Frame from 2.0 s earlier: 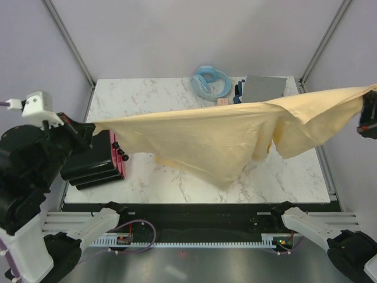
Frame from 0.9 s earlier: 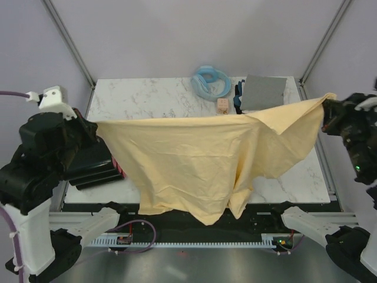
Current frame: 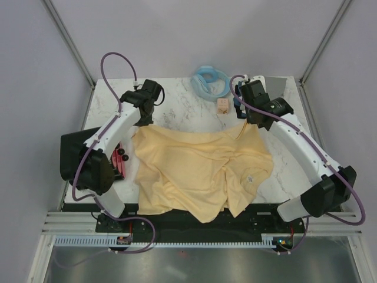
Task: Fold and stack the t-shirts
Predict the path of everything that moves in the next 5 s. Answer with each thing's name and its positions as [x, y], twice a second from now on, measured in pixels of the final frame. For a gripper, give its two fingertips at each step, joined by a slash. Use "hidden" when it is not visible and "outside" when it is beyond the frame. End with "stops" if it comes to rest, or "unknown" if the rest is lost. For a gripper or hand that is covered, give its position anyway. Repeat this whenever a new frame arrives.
yellow t-shirt: [202, 167] [203, 162] [201, 159] [199, 158] [197, 157] stops
small pink cube: [223, 106] [223, 106] [223, 106] [223, 106] [223, 106] [223, 106] [223, 106] [223, 106] [223, 106] [218, 107] [212, 108]
robot's left gripper: [139, 125]/[139, 125] [145, 114]/[145, 114] [144, 107]/[144, 107] [144, 105]/[144, 105] [141, 104]/[141, 104] [136, 102]/[141, 101] [138, 114]/[143, 113] [147, 125]/[154, 124] [144, 134]/[150, 133] [144, 136]/[150, 135] [146, 137]/[152, 136]
robot's right gripper: [257, 117]/[257, 117] [267, 110]/[267, 110] [260, 102]/[260, 102] [256, 94]/[256, 94] [249, 92]/[256, 92] [255, 90]/[263, 89] [255, 101]/[263, 101] [229, 89]/[237, 89] [220, 103]/[229, 103] stops

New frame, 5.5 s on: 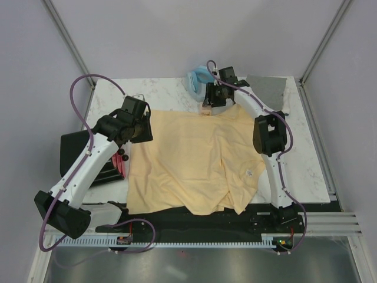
small pink cube: [206, 108] [197, 110] [189, 111] [186, 111] [186, 111] [186, 107] hidden [186, 98] stops
robot's left gripper: [146, 138]/[152, 137] [147, 140]/[153, 139] [149, 141]/[155, 140] [151, 145]/[156, 144] [148, 149]/[153, 148] [147, 151]/[153, 150] [147, 152]/[153, 151] [155, 148]/[155, 148] [162, 125]/[162, 125] [163, 123]/[163, 123] [164, 126]/[164, 126]
robot's right gripper: [204, 106]/[211, 106] [185, 109]/[193, 109] [196, 103]/[201, 103] [193, 126]/[193, 126] [190, 121]/[190, 121] [185, 118]/[185, 118] [180, 109]/[180, 109] [194, 107]/[195, 107] [232, 116]/[232, 116] [242, 135]/[242, 135] [245, 129]/[245, 129]

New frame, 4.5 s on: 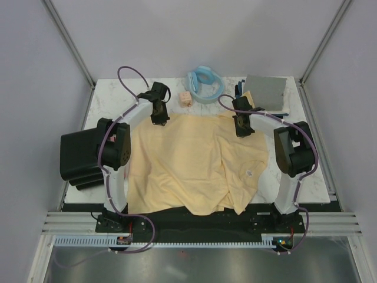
robot's left gripper: [164, 124]/[164, 124] [163, 126]/[163, 126] [162, 121]/[162, 121] [161, 118]/[163, 118] [156, 110]/[158, 109] [154, 118]/[157, 117] [154, 118]/[157, 117] [155, 119]/[157, 118] [156, 118]/[158, 118] [156, 119]/[159, 118] [157, 122]/[159, 121]
robot's right gripper: [243, 136]/[243, 136] [244, 128]/[244, 128] [242, 120]/[242, 120] [242, 103]/[246, 102] [231, 107]/[239, 106] [229, 112]/[236, 112] [229, 112]/[237, 112] [230, 111]/[230, 111] [232, 98]/[239, 98] [242, 86]/[251, 86] [242, 91]/[251, 91]

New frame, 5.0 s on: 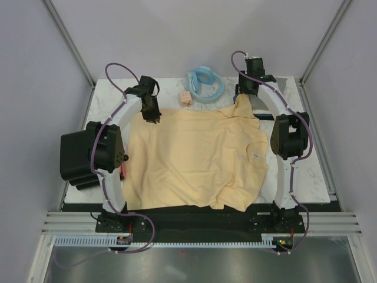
robot's left gripper: [156, 122]/[158, 121] [157, 122]/[159, 121] [155, 122]/[157, 121] [140, 112]/[145, 110] [136, 107]/[142, 103] [131, 103]/[137, 100] [133, 109]/[139, 106] [138, 109]/[138, 109] [137, 103]/[137, 103] [130, 92]/[130, 92] [131, 98]/[131, 98]
robot's right gripper: [242, 91]/[251, 91] [245, 91]/[249, 91] [246, 91]/[246, 91] [250, 87]/[250, 87] [247, 94]/[247, 94] [249, 91]/[249, 91] [251, 89]/[251, 89] [252, 88]/[252, 88] [259, 90]/[259, 90] [263, 84]/[263, 84] [255, 87]/[255, 87]

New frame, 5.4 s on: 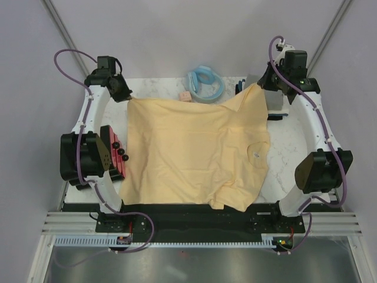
yellow t-shirt: [197, 152] [195, 161] [195, 160] [194, 164] [194, 168] stops
robot's left gripper: [130, 98]/[130, 98] [132, 110]/[132, 110] [127, 110]/[127, 110] [125, 117]/[125, 117] [129, 129]/[129, 129] [128, 130]/[128, 130] [126, 133]/[128, 132] [121, 134]/[124, 133] [116, 129]/[120, 128] [99, 155]/[106, 149] [101, 176]/[106, 170]
robot's right gripper: [259, 83]/[259, 83] [255, 106]/[255, 106] [258, 104]/[258, 104] [258, 112]/[258, 112] [255, 129]/[255, 129] [251, 134]/[251, 134] [250, 140]/[252, 140] [252, 137]/[254, 137] [250, 132]/[252, 133] [245, 134]/[247, 135] [243, 136]/[245, 136]

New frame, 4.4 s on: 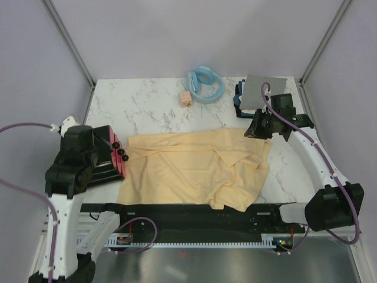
black box with pink drawers: [92, 157] [92, 157] [92, 157] [92, 156] [92, 154] [90, 146] [89, 140] [87, 134] stops
robot's left gripper: [102, 149]/[109, 143] [101, 176]/[106, 169] [103, 179]/[107, 172] [102, 177]/[106, 170] [96, 180]/[100, 173] [92, 168]/[96, 160] [87, 160]/[91, 154] [88, 152]/[93, 147] [129, 142]/[135, 138] [138, 132]/[143, 129] [145, 142]/[150, 140]
robot's right gripper: [245, 134]/[248, 135] [243, 135]/[245, 135] [242, 139]/[244, 140] [242, 134]/[244, 135] [241, 131]/[243, 132] [238, 127]/[241, 128] [237, 127]/[239, 128] [237, 128]/[239, 129] [235, 135]/[239, 136] [234, 140]/[238, 140] [235, 140]/[239, 140]

